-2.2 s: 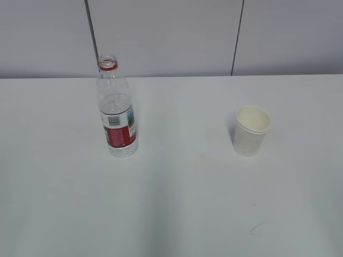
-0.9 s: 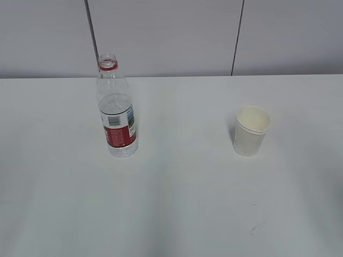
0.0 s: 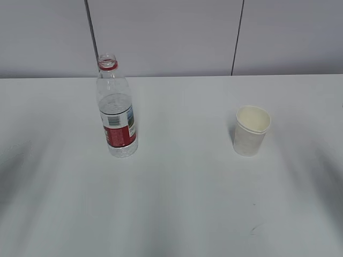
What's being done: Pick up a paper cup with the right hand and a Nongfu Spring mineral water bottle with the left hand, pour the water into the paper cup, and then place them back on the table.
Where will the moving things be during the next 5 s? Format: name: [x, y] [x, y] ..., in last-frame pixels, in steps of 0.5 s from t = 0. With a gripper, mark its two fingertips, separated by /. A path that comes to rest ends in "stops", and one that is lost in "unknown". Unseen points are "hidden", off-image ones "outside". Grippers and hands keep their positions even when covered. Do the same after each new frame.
white paper cup: [251, 131] [251, 131] [251, 131] [251, 131] [251, 131] [251, 131] [251, 130] [245, 130] [236, 131] [227, 132] [221, 133]
robot's left gripper: outside outside/[11, 87] outside/[10, 87] outside/[10, 87] outside/[10, 87] outside/[10, 87] outside/[10, 87] outside/[14, 92] [25, 95]/[40, 102] [50, 108]/[80, 121] [80, 131]/[106, 144]
robot's right gripper: outside [294, 139]/[326, 127] [286, 138]/[315, 135] [271, 156]/[298, 154] [252, 149]/[278, 145] [243, 141]/[267, 136] [236, 134]/[260, 129] [238, 135]/[256, 131] [233, 138]/[250, 133] [219, 140]/[233, 131] [211, 142]/[223, 132]

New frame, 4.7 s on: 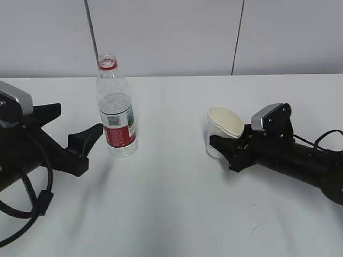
clear water bottle with red label: [117, 109] [117, 109] [117, 109] [117, 109] [115, 107] [114, 105] [109, 95] [105, 95] stops
white paper cup: [223, 132] [218, 133] [217, 135] [215, 137] [208, 143] [185, 149] [178, 148] [175, 141] [173, 140] [168, 145] [166, 148]
robot's left gripper: [66, 114]/[94, 128] [89, 132]/[113, 144] [102, 122]/[126, 132] [113, 114]/[135, 122] [117, 115]/[132, 122] [114, 104]/[129, 114] [109, 87]/[122, 101] [109, 88]/[120, 104] [104, 86]/[112, 103] [103, 85]/[109, 103] [101, 78]/[107, 96]
robot's right gripper: [214, 140]/[227, 130] [210, 141]/[222, 130] [208, 144]/[219, 133] [207, 146]/[218, 134] [203, 153]/[213, 141] [178, 158]/[187, 144] [173, 156]/[180, 143] [171, 150]/[177, 137] [169, 148]/[175, 135] [163, 157]/[168, 143] [163, 157]/[168, 143]

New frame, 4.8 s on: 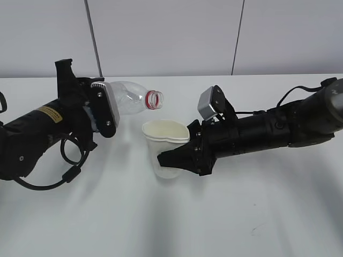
clear water bottle with red label: [104, 96] [104, 90] [105, 87] [106, 87] [107, 88] [107, 88] [106, 87] [105, 86] stops
robot's left gripper: [102, 84]/[107, 102] [101, 77]/[106, 95] [100, 71]/[105, 88] [100, 71]/[104, 88] [101, 70]/[104, 88] [101, 70]/[104, 87] [100, 69]/[103, 87] [99, 68]/[102, 86] stops

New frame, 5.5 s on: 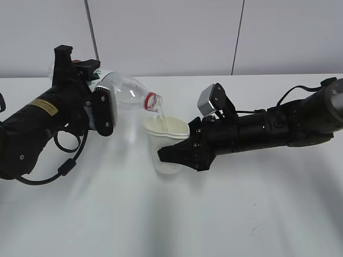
clear water bottle with red label: [103, 86] [103, 85] [102, 85] [101, 86] [97, 85] [92, 83] [85, 81] [82, 81] [81, 80] stops
white paper cup: [167, 144] [167, 144] [167, 144] [167, 144] [169, 140] [170, 134] [172, 125] [174, 116] [185, 108] [197, 101] [210, 95]
robot's left gripper: [97, 67]/[100, 85] [97, 67]/[100, 84] [96, 69]/[99, 86] [93, 68]/[97, 85] [91, 68]/[98, 85] [83, 70]/[94, 86] [79, 78]/[94, 90] [80, 88]/[97, 93] [82, 95]/[99, 99] [80, 90]/[98, 94] [81, 89]/[98, 93]
robot's right gripper: [164, 153]/[170, 139] [164, 153]/[170, 139] [164, 153]/[170, 139] [164, 153]/[170, 139] [164, 150]/[170, 137] [165, 142]/[173, 130] [165, 133]/[175, 123] [167, 122]/[178, 113] [173, 108]/[185, 101] [189, 100]/[203, 94] [202, 100]/[218, 95]

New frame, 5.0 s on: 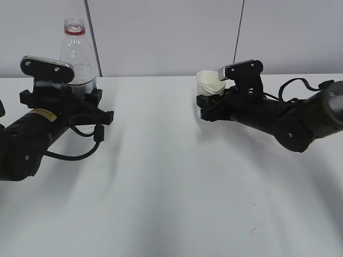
clear water bottle with red label: [80, 79] [81, 83] [82, 86] [82, 87] [82, 87] [82, 88] [83, 92] [84, 97] stops
white paper cup: [210, 95] [213, 102] [214, 107] stops
robot's left gripper: [81, 89]/[98, 93] [81, 93]/[99, 97] [82, 95]/[99, 99] [82, 94]/[99, 98] [82, 94]/[99, 98] [83, 99]/[100, 103] [84, 99]/[101, 103] [88, 106]/[104, 109] [87, 106]/[105, 109] [79, 103]/[106, 106] [71, 84]/[99, 89]
robot's right gripper: [202, 100]/[218, 95] [206, 111]/[222, 106] [206, 111]/[223, 107] [204, 112]/[225, 106] [206, 116]/[227, 110] [212, 113]/[234, 108] [222, 113]/[246, 106] [229, 107]/[254, 100] [229, 108]/[254, 100] [229, 108]/[254, 100] [230, 105]/[256, 97]

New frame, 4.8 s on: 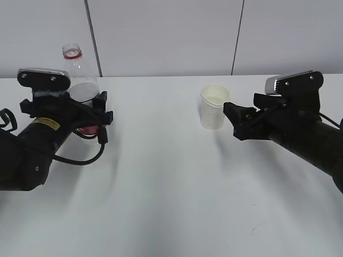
robot's left gripper: [73, 93]/[101, 96] [66, 70]/[95, 74] [52, 39]/[85, 45] outside outside outside outside outside outside outside outside
robot's right gripper: [229, 108]/[254, 100] [236, 87]/[263, 80] [241, 55]/[271, 48] [249, 26]/[279, 18] outside outside [286, 40]/[323, 38] [289, 69]/[326, 66] [342, 119]/outside outside outside

